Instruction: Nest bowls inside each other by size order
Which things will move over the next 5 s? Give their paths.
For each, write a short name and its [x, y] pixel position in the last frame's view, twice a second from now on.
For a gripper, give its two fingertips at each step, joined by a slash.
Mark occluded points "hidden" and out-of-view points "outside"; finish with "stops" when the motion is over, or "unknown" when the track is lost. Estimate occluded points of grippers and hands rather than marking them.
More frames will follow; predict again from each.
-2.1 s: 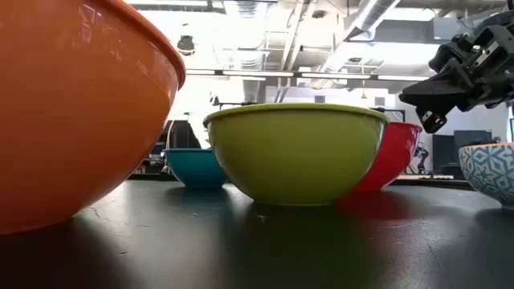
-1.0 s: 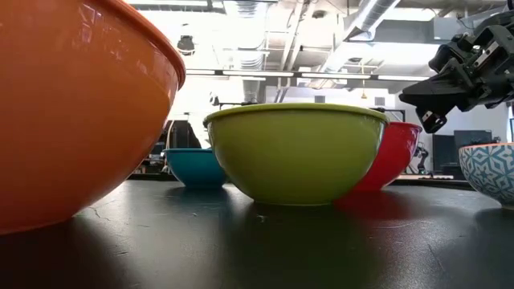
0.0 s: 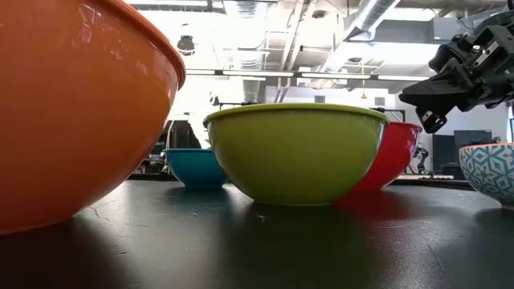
orange bowl: [77, 111] [77, 111] [77, 111] [77, 111] [77, 111] [77, 111] [77, 111] [77, 111] [83, 111] [92, 112] hidden
right gripper: [403, 92]/[399, 97] [401, 88]/[398, 94] [391, 73]/[390, 80] outside outside outside outside outside [142, 90]/[156, 112] [157, 92]/[162, 100] outside

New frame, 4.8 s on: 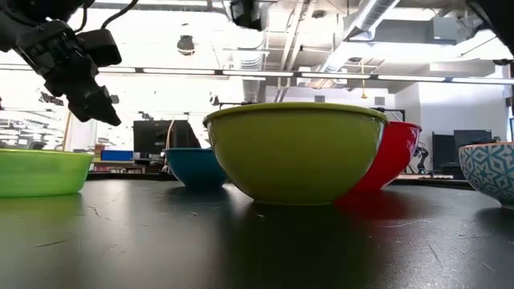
orange bowl: hidden [333, 53] [342, 96] [349, 142] hidden hidden hidden hidden hidden hidden hidden
olive green bowl: [296, 151] [296, 151] [296, 151] [296, 151] [296, 151] [296, 151] [296, 151] [296, 151] [296, 151] [301, 113] [309, 66]
left gripper: [119, 124]/[111, 108] [127, 123]/[126, 110] [131, 122]/[134, 110] [130, 123]/[135, 111] [128, 123]/[132, 110] [128, 123]/[132, 110] [128, 122]/[131, 110] stops
right gripper: outside [358, 44]/[365, 46] [365, 85]/[371, 86] [372, 128]/[377, 129] [369, 133]/[377, 134] [353, 112]/[362, 115] [334, 75]/[342, 84] [358, 73]/[371, 83] [358, 121]/[386, 131] [356, 100]/[379, 109] [354, 60]/[368, 66]

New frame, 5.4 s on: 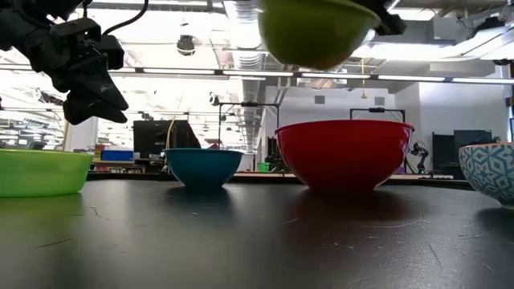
olive green bowl: [315, 29] [338, 112] hidden hidden hidden hidden hidden hidden hidden hidden hidden
left gripper: [126, 122]/[127, 108] [126, 122]/[127, 108] [126, 122]/[128, 108] [126, 122]/[128, 108] [126, 122]/[127, 108] [126, 122]/[127, 108] [137, 123]/[142, 111] [150, 125]/[160, 115] [174, 146]/[185, 142] [181, 159]/[189, 159] [185, 155]/[191, 155]
right gripper: [353, 27]/[359, 31] [371, 103]/[376, 104] [377, 131]/[382, 131] [374, 133]/[384, 134] [368, 115]/[376, 116] [353, 105]/[355, 106] [353, 74]/[356, 77] [359, 38]/[363, 41] [356, 16]/[359, 21] [357, 16]/[360, 20] [362, 22]/[366, 27]

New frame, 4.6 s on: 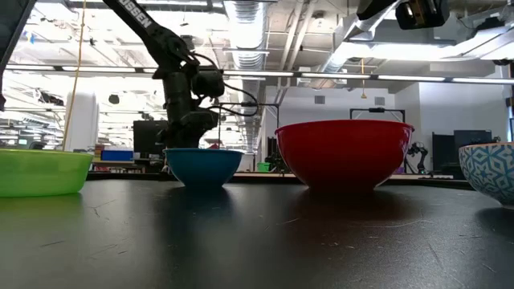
teal bowl: [203, 167] [201, 164] [202, 117] [207, 86] [215, 80] [224, 75] [284, 94] [341, 115] hidden hidden hidden
left gripper: [181, 161]/[188, 161] [186, 154]/[191, 153] [182, 107]/[189, 107] [180, 75]/[189, 75] [182, 65]/[192, 63] [183, 54]/[196, 52] [168, 41]/[177, 34] [157, 34]/[158, 20] [159, 44]/[158, 26] [151, 57]/[149, 40] [142, 69]/[140, 54]
right gripper: [357, 16]/[361, 20] [363, 24]/[367, 29] [298, 38]/[306, 48] [259, 50]/[269, 64] [258, 62]/[266, 72] [257, 74]/[263, 80] [312, 94]/[316, 98] [365, 120]/[370, 121] [365, 127]/[372, 128] [369, 106]/[379, 108] [373, 86]/[387, 89]

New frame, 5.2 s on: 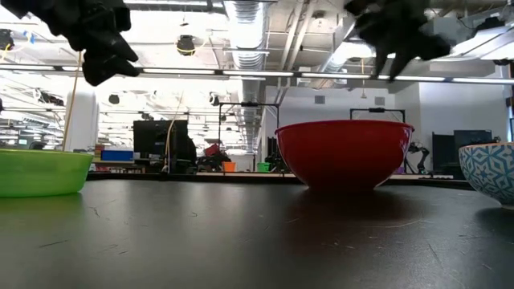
blue and white patterned bowl: [493, 173] [493, 173] [493, 173] [488, 164] [433, 91] [357, 49] [333, 96] hidden hidden hidden hidden
left gripper: [138, 75]/[137, 59] [151, 75]/[150, 58] [163, 75]/[164, 57] [174, 72]/[176, 55] [176, 72]/[179, 55] [173, 68]/[176, 50] [166, 63]/[167, 44] [156, 63]/[155, 43] [154, 63]/[153, 43] [154, 62]/[152, 42] [151, 61]/[149, 39]
right gripper: [375, 78]/[390, 81] [429, 109]/[437, 112] [482, 140]/[485, 142] [512, 151]/[512, 153] [465, 83]/[470, 84] [380, 47]/[386, 49] [353, 108]/[358, 109] [353, 137]/[358, 138] [353, 144]/[361, 145] [353, 142]/[362, 143] [349, 121]/[353, 122]

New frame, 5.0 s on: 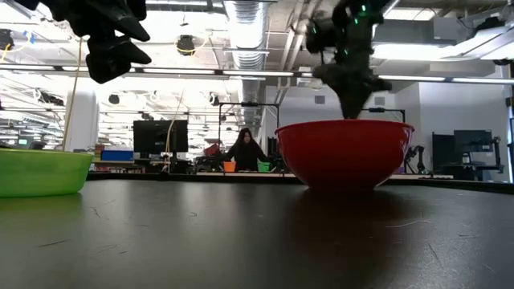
translucent lime green bowl: [42, 173] [42, 173] [80, 145] [117, 117] [155, 90] [188, 103] [219, 86] [227, 83] [247, 80] [287, 63] [316, 43]
left gripper: [151, 61]/[149, 39] [80, 117]/[85, 117] [99, 109]/[105, 108] [118, 100]/[126, 100] [137, 92]/[146, 91] [173, 104]/[180, 104] [200, 90]/[207, 89] [205, 83]/[211, 83] [207, 63]/[215, 59] [198, 43]/[203, 32] [190, 52]/[192, 39]
right gripper: [349, 121]/[353, 122] [251, 33]/[257, 45] [246, 40]/[253, 51] [241, 47]/[249, 58] [236, 54]/[246, 64] [233, 58]/[242, 67] [248, 70]/[256, 78] [256, 80]/[259, 83] [275, 79]/[279, 82] [313, 60]/[317, 63] [338, 43]/[342, 46]

